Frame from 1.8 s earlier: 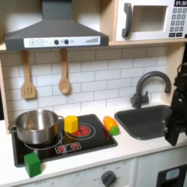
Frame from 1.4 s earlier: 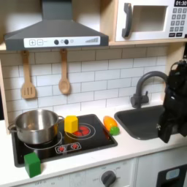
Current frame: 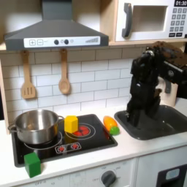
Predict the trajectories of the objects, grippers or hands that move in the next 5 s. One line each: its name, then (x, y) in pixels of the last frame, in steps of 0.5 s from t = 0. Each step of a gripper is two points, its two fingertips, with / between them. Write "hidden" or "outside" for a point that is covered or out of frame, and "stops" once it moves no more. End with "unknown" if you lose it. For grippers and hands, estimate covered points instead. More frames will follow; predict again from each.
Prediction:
black robot gripper: (135, 126)/(152, 117) (128, 120)/(145, 112) (121, 117)/(138, 108) (115, 115)/(132, 105) (110, 108)/(126, 98) (105, 99)/(121, 89) (99, 91)/(115, 81) (93, 87)/(109, 77) (85, 82)/(100, 72) (83, 81)/(98, 71) (83, 88)/(98, 78)

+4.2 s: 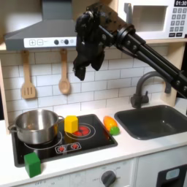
black robot gripper: (82, 80)/(97, 70) (83, 83)/(98, 73) (83, 92)/(98, 82) (84, 91)/(99, 82) (86, 79)/(101, 69) (85, 85)/(100, 74) (85, 90)/(100, 78) (86, 92)/(101, 80) (87, 95)/(103, 82) (87, 95)/(103, 82) (85, 94)/(100, 82)

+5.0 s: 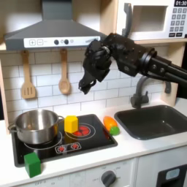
black robot gripper: (85, 94)/(100, 82) (79, 84)/(93, 72) (74, 74)/(88, 63) (74, 65)/(86, 56) (73, 59)/(85, 50) (73, 54)/(84, 46) (71, 49)/(81, 42) (68, 45)/(78, 39) (67, 42)/(75, 37) (69, 41)/(73, 38) (70, 41)/(73, 39)

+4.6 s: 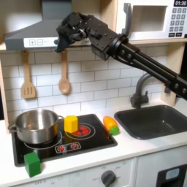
black robot gripper: (69, 41)/(73, 39) (70, 41)/(73, 39) (71, 42)/(73, 40) (73, 44)/(75, 43) (79, 54)/(81, 53) (80, 68)/(82, 67) (83, 81)/(86, 80) (91, 89)/(94, 88) (98, 98)/(101, 97) (101, 111)/(104, 109) (108, 117)/(112, 115)

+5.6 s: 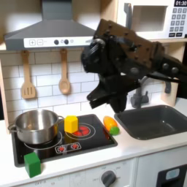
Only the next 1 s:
black robot gripper: (117, 113)/(121, 111) (116, 112)/(127, 108) (109, 113)/(131, 104)

